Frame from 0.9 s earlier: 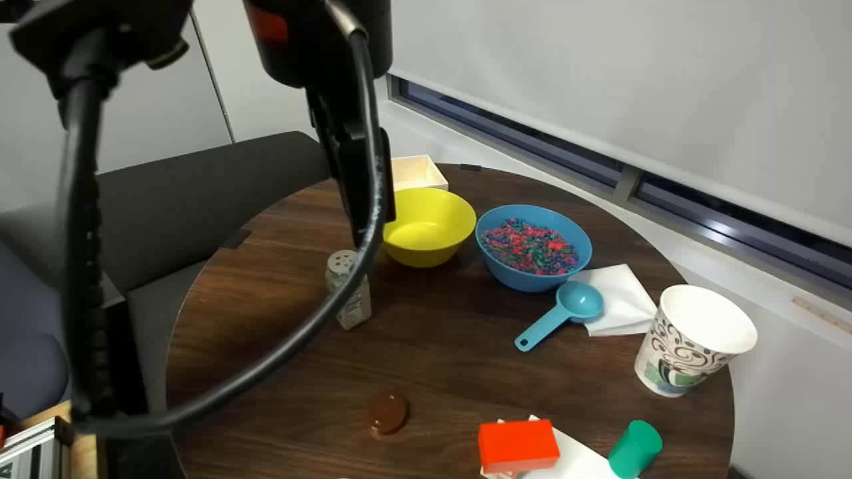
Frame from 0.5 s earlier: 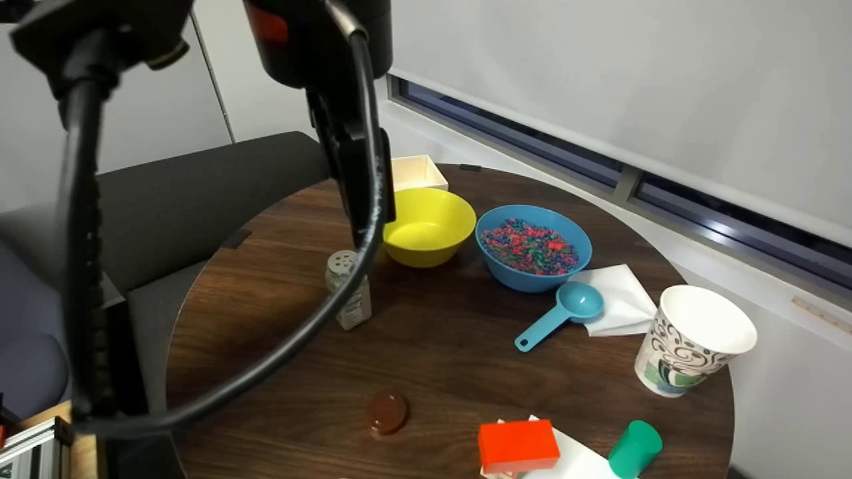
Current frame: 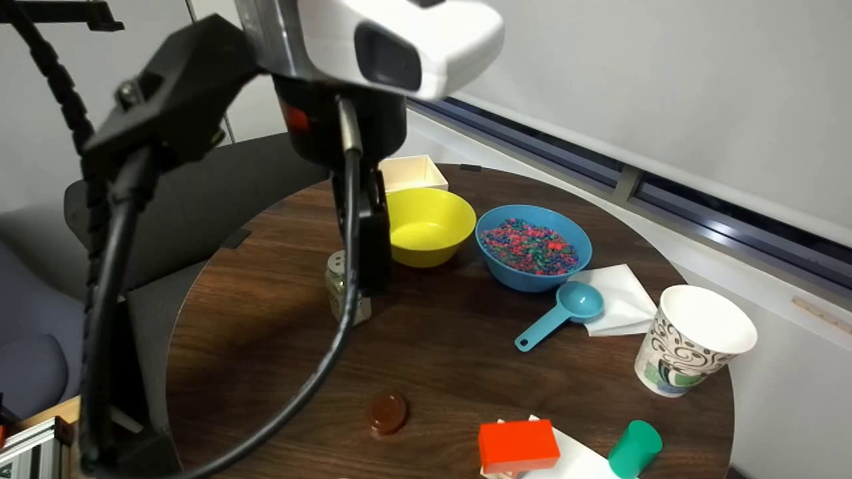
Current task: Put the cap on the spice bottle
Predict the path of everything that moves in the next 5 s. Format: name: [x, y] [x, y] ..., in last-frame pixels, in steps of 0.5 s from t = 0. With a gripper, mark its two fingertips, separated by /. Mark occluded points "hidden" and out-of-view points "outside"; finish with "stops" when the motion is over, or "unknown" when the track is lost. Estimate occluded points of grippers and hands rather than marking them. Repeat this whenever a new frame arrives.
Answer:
brown round cap: [386, 412] [386, 412] hidden hidden hidden hidden [391, 349] [394, 308] [384, 263] [362, 242] [350, 247]
gripper: [377, 293]/[364, 223] [363, 368]/[369, 293] [339, 428]/[357, 348] [354, 465]/[372, 379] [372, 460]/[385, 377] [375, 442]/[382, 400] [383, 398]/[385, 361] [389, 334]/[387, 303] [384, 284]/[381, 256] [360, 262]/[358, 235] [345, 269]/[345, 241]

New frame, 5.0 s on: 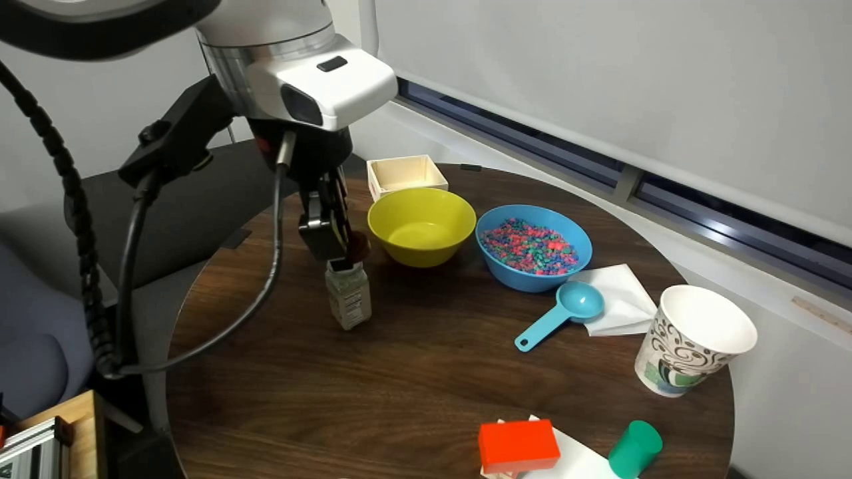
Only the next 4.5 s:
gripper: [345, 269]/[345, 241] [338, 267]/[338, 239] [337, 266]/[338, 238] [337, 269]/[337, 242] [339, 269]/[339, 243] [338, 275]/[338, 249] [338, 278]/[338, 252] [339, 280]/[339, 254] [342, 280]/[342, 253] [341, 287]/[340, 238]

